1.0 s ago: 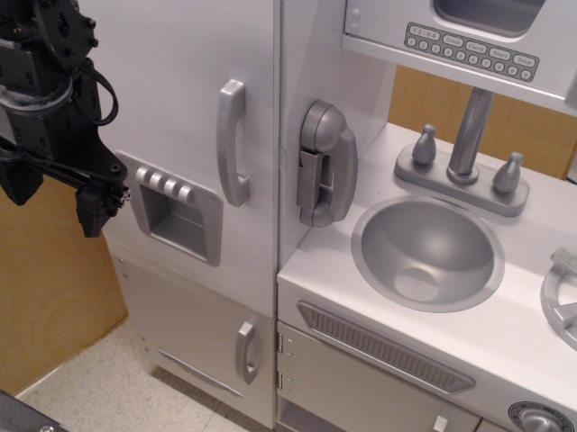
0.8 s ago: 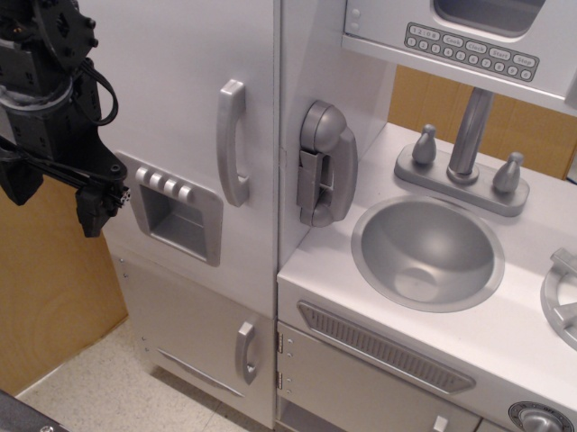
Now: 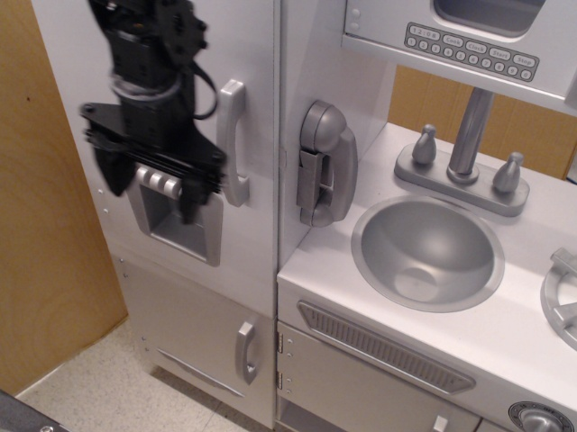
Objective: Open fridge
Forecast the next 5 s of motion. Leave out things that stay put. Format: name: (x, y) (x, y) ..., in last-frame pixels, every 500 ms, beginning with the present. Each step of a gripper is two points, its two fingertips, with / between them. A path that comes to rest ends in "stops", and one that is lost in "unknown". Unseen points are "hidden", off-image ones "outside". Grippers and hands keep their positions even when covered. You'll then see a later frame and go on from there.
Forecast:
silver fridge door with ice dispenser: (173, 135) (173, 135) (173, 135) (169, 140) (165, 144) (140, 152) (129, 156) (129, 156) (129, 156) (127, 156) (115, 158)
black robot gripper: (118, 195)/(188, 223) (169, 177)/(234, 204) (195, 149)/(256, 174) (189, 155)/(233, 174) (183, 161)/(211, 174) (133, 182)/(159, 198) (112, 206)/(163, 240) (157, 234)/(222, 274) (223, 223)/(291, 253) (237, 184)/(307, 208) (188, 166)/(259, 188)

